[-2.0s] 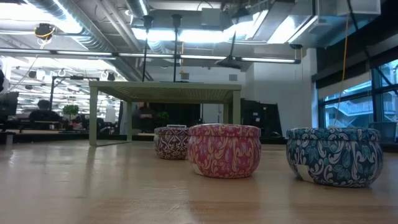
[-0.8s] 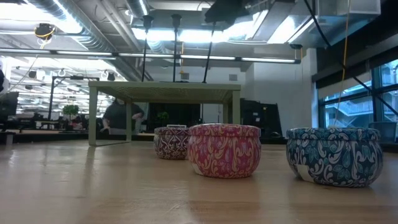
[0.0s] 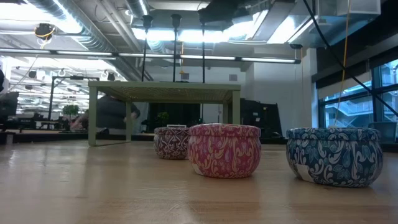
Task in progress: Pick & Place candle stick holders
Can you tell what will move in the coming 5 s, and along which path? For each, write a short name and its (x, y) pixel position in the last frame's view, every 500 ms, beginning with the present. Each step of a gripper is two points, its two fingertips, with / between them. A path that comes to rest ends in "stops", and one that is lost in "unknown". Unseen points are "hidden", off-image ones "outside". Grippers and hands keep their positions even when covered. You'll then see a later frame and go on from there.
robot's left gripper: outside outside outside outside outside outside outside outside (131, 26)/(137, 24) (131, 51)/(137, 52) (119, 52)/(123, 49)
robot's right gripper: (202, 14)/(202, 20) (202, 17)/(203, 22) outside/(207, 5) outside outside outside outside outside outside (319, 12)/(307, 23) (320, 7)/(307, 19)

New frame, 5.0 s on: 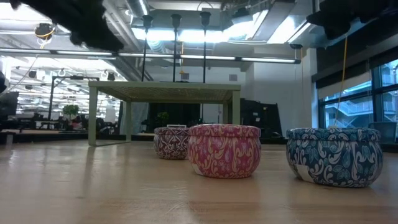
black candlestick holder: (145, 52) (145, 52) (145, 52) (145, 52) (144, 52) (144, 52) (137, 50) stops
robot's left gripper: (119, 52)/(123, 49) (129, 62)/(135, 58) (137, 68)/(144, 66) (140, 70)/(147, 68) (144, 69)/(146, 68) (144, 68)/(145, 68) (137, 65)/(137, 65) (137, 69)/(137, 69) (135, 72)/(138, 71) (131, 63)/(136, 61) (137, 38)/(140, 33)
robot's right gripper: (320, 7)/(307, 19) outside/(305, 7) outside/(305, 2) outside/(305, 1) outside/(305, 1) outside/(305, 1) outside outside outside stops

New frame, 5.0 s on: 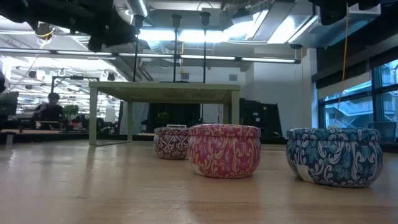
black candlestick holder: (175, 50) (175, 50) (175, 50) (175, 50) (175, 50) (176, 50) (176, 49) (171, 47) (167, 47) (164, 51) (163, 51)
robot's left gripper: (137, 38)/(140, 33) (158, 33)/(163, 29) (168, 50)/(176, 48) (170, 57)/(178, 56) (172, 59)/(180, 57) (175, 59)/(177, 58) (176, 58)/(177, 58) (173, 53)/(174, 52) (166, 55)/(167, 55) (163, 59)/(164, 59) (162, 60)/(165, 59)

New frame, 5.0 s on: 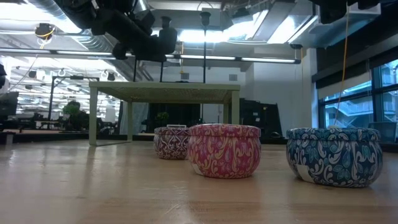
robot's left gripper: (162, 60)/(165, 59) (161, 58)/(165, 57) (160, 56)/(166, 56) (158, 56)/(167, 55) (161, 48)/(171, 48) (151, 4)/outside (135, 1)/outside stops
robot's right gripper: outside outside outside outside outside outside (269, 11)/(271, 19) (233, 39)/(235, 46) (205, 55)/(207, 60) (200, 62)/(202, 65) (200, 56)/(200, 56)

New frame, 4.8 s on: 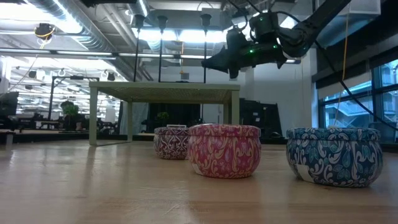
black candlestick holder: (205, 49) (197, 44) (189, 49) stops
robot's right gripper: (201, 63)/(202, 64) (193, 51)/(193, 51) (184, 62)/(184, 62) (183, 65)/(183, 66) (182, 65)/(184, 67) (181, 60)/(184, 65) (201, 38)/(202, 46) outside outside/(364, 12) outside outside

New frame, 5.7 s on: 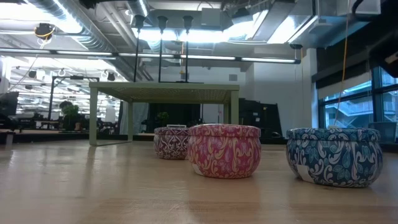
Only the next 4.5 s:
black candlestick holder: hidden hidden hidden hidden (265, 18) (245, 29) (225, 41) (217, 46) stops
robot's right gripper: outside outside outside outside outside outside (214, 20)/(215, 21) (209, 37)/(209, 38) (211, 39)/(211, 40) (211, 40)/(212, 41)

